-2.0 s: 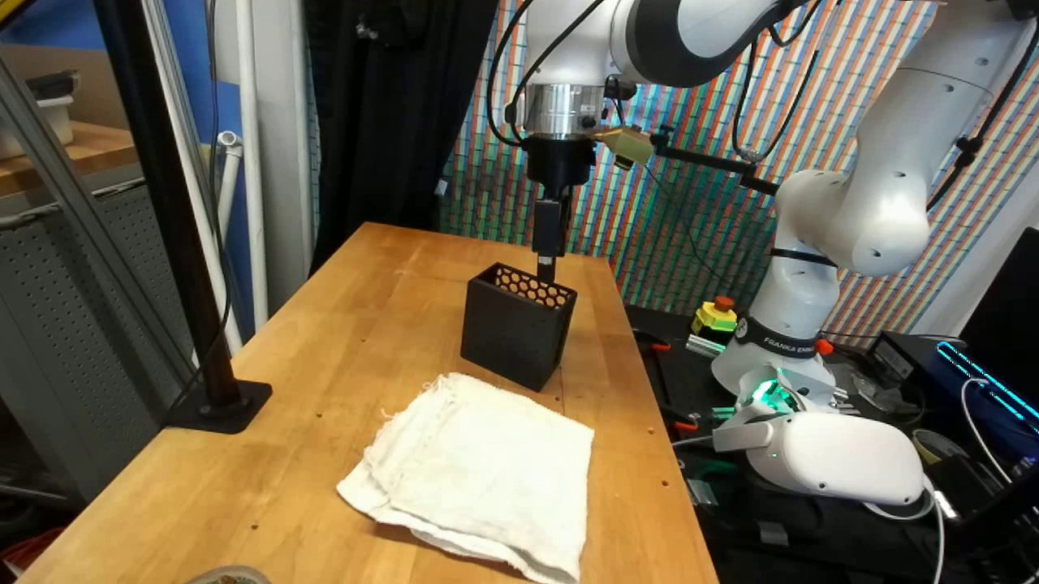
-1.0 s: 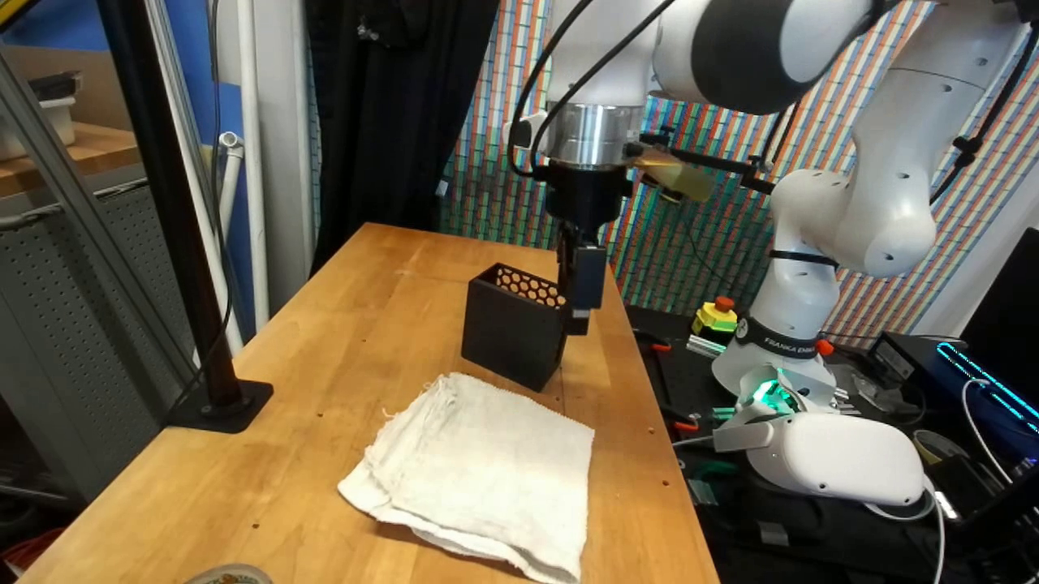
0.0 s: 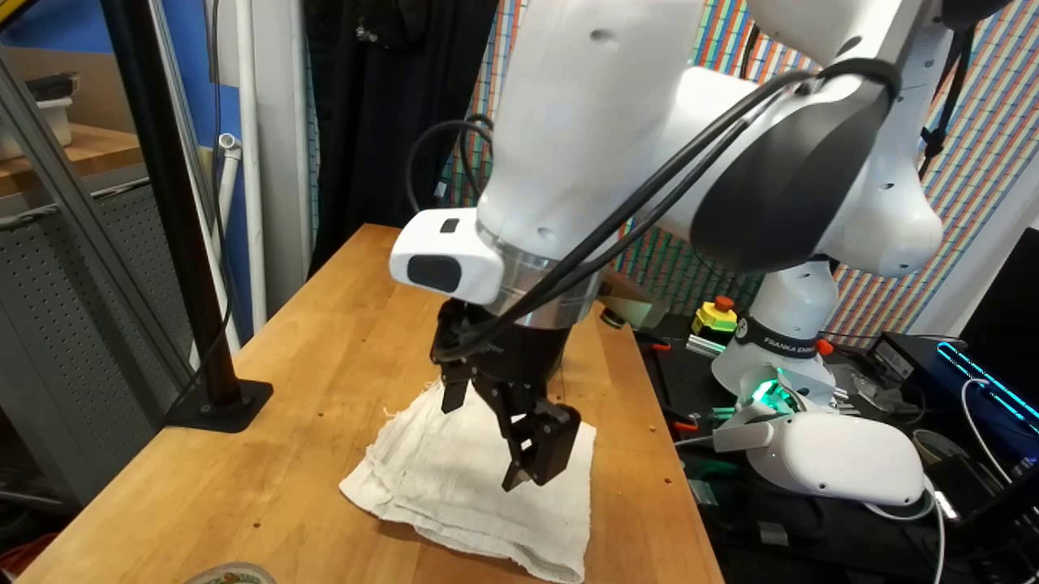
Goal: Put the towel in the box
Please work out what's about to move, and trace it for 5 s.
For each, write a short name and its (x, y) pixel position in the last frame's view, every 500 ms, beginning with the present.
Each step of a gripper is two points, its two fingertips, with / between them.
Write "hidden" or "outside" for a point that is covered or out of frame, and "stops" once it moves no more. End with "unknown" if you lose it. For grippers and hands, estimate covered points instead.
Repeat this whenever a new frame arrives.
white towel: (481, 474) (481, 474) (493, 482) (481, 471) (464, 456) (429, 355) (434, 275) (461, 212) (479, 247) (497, 282) (502, 294)
gripper: (452, 410)/(509, 479) (437, 412)/(488, 464) (502, 449)/(560, 486) (523, 471)/(557, 491) (502, 446)/(511, 453) (453, 313)/(462, 322) (460, 245)/(467, 252) (488, 185)/(493, 192) (515, 234)/(523, 241) (517, 277)/(525, 284) (509, 301)/(518, 306)

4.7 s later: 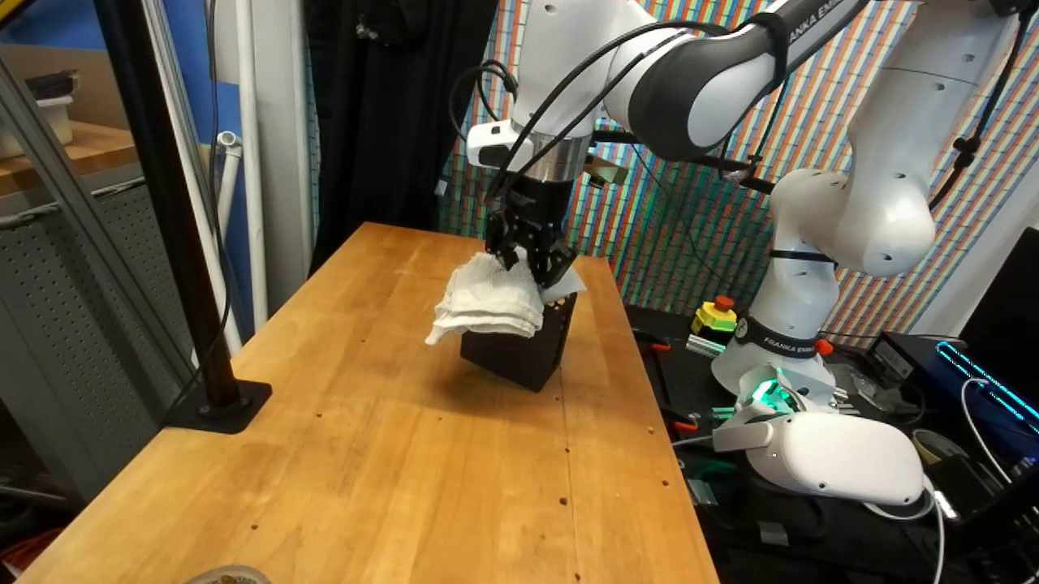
white towel: (503, 294) (501, 294) (499, 294) (486, 295) (476, 294) (474, 292) (474, 292) (476, 295) stops
black perforated box: (518, 326) (516, 326) (515, 326) (502, 328) (491, 328) stops
gripper: (514, 287)/(523, 293) (507, 300)/(516, 304) (506, 297)/(516, 302) (491, 292)/(526, 308) (464, 245)/(516, 273) (459, 233)/(496, 254) (475, 245)/(482, 249) (495, 274)/(504, 279) (502, 303)/(510, 307) (504, 324)/(512, 328) (499, 322)/(507, 326)

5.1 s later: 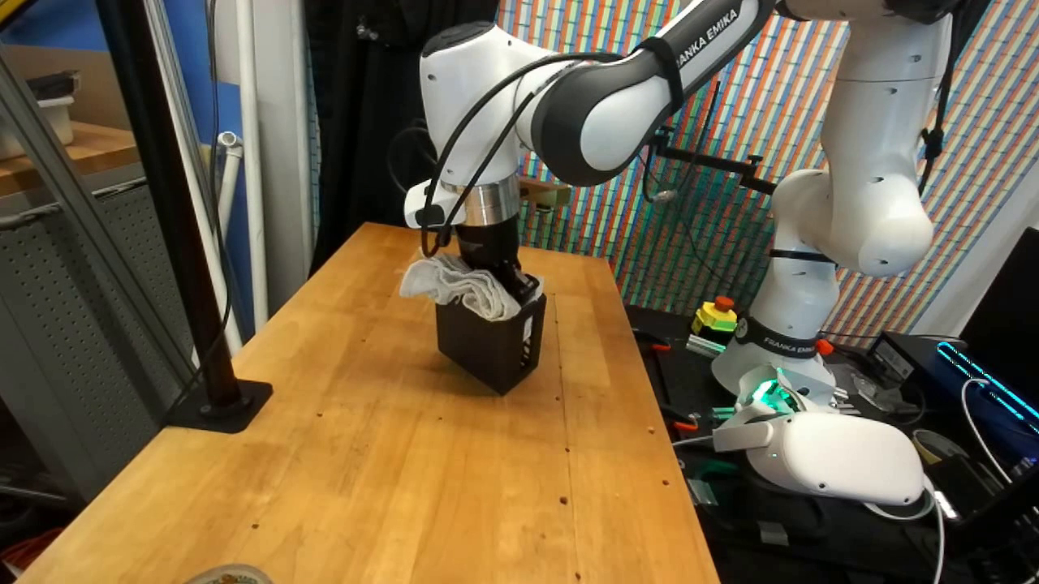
white towel: (479, 298) (475, 298) (481, 295) (487, 292) (487, 292) (487, 292) (487, 292) (487, 292) (487, 291) (484, 282) (483, 277)
gripper: (495, 320)/(504, 324) (475, 284)/(484, 289) (468, 270)/(478, 275) (449, 228)/(459, 235) (463, 249)/(470, 258) (470, 256)/(472, 267) (469, 235)/(469, 265) (478, 232)/(477, 288) (480, 265)/(479, 295) (478, 250)/(478, 259) (486, 241)/(488, 251)

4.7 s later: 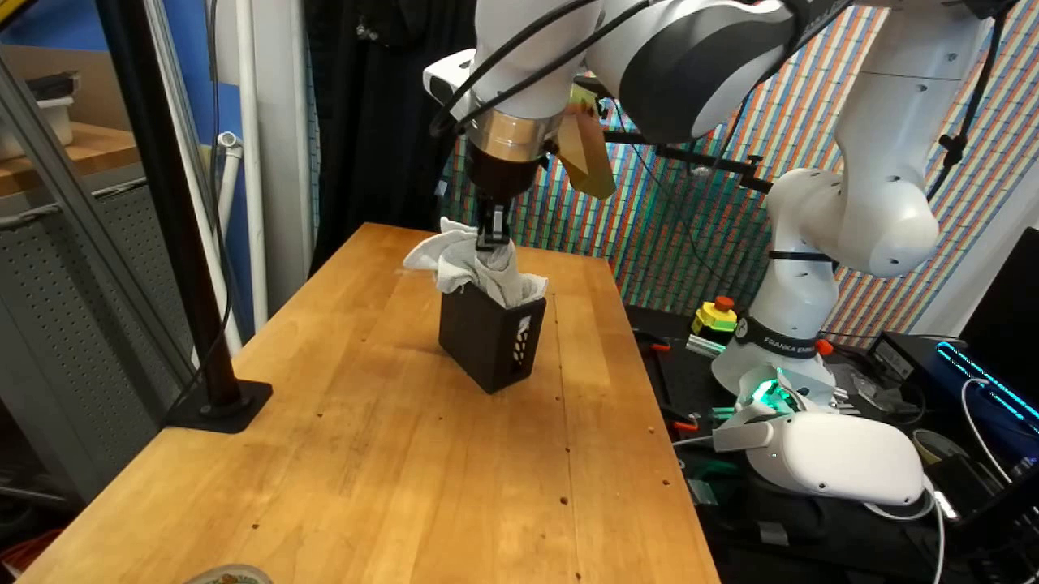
white towel: (482, 276) (484, 279) (486, 299) (489, 315) (490, 325) (486, 328) (468, 334) stops
black perforated box: (490, 328) (490, 328) (490, 328) (490, 328) (492, 328) (486, 332) (469, 344) stops
gripper: (481, 235)/(482, 246) (489, 253)/(493, 263) (489, 288)/(496, 295) (493, 309)/(501, 315) (493, 321)/(502, 327) (486, 321)/(503, 332) (456, 304)/(493, 330) (432, 280)/(480, 314) (411, 253)/(457, 291) (410, 264)/(454, 301) (419, 281)/(441, 300)

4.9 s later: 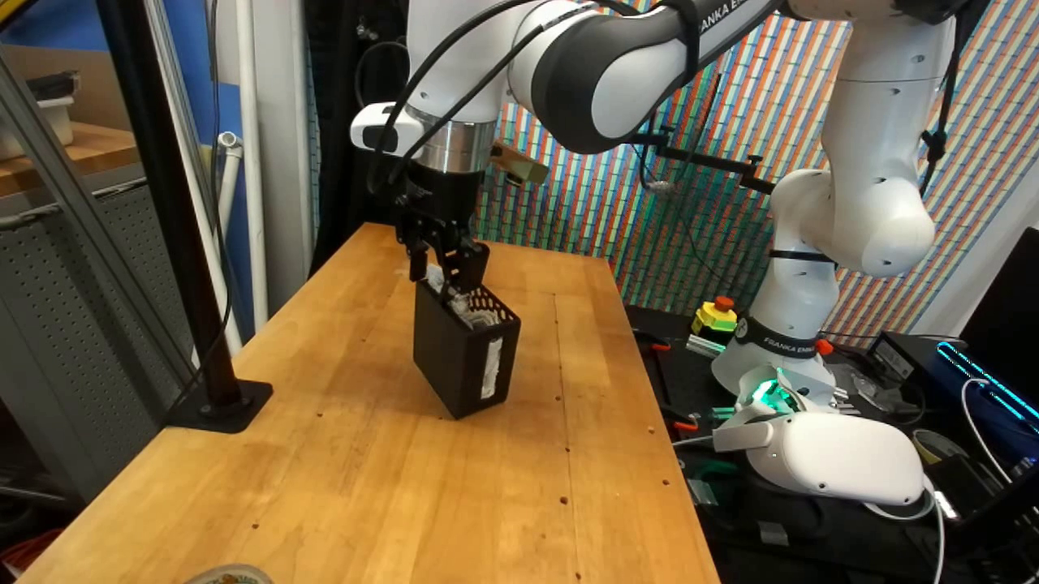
white towel: (464, 333) (457, 331) (457, 331) (458, 331) (460, 334) (470, 347) (472, 352) (472, 352) (469, 354) (448, 354) (446, 354)
black perforated box: (466, 346) (455, 346) (455, 346) (455, 346) (457, 346) (468, 350) (472, 352) (472, 352) (469, 355) (448, 361) (446, 362)
gripper: (417, 278)/(445, 302) (425, 287)/(432, 293) (426, 283)/(435, 291) (444, 270)/(452, 278) (459, 300)/(468, 307) (468, 340)/(476, 347) (469, 343)/(476, 351) (472, 343)/(479, 351) (464, 344)/(471, 352) (426, 312)/(451, 340) (407, 273)/(452, 323)

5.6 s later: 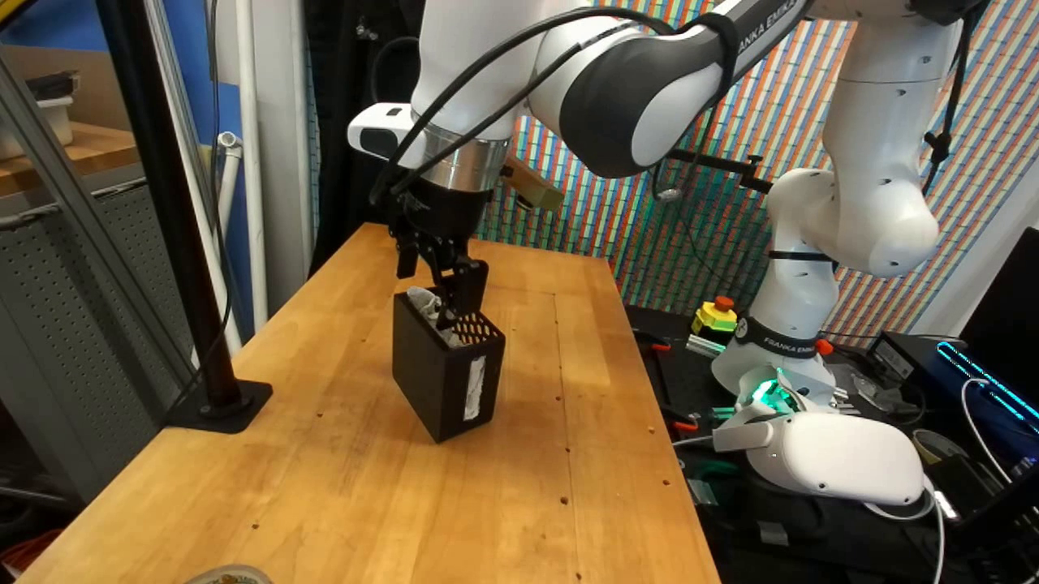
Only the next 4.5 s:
gripper: (405, 277)/(442, 325) (405, 281)/(437, 324) (411, 296)/(427, 318) (415, 304)/(421, 312) (414, 303)/(420, 312) (406, 295)/(413, 305) stops

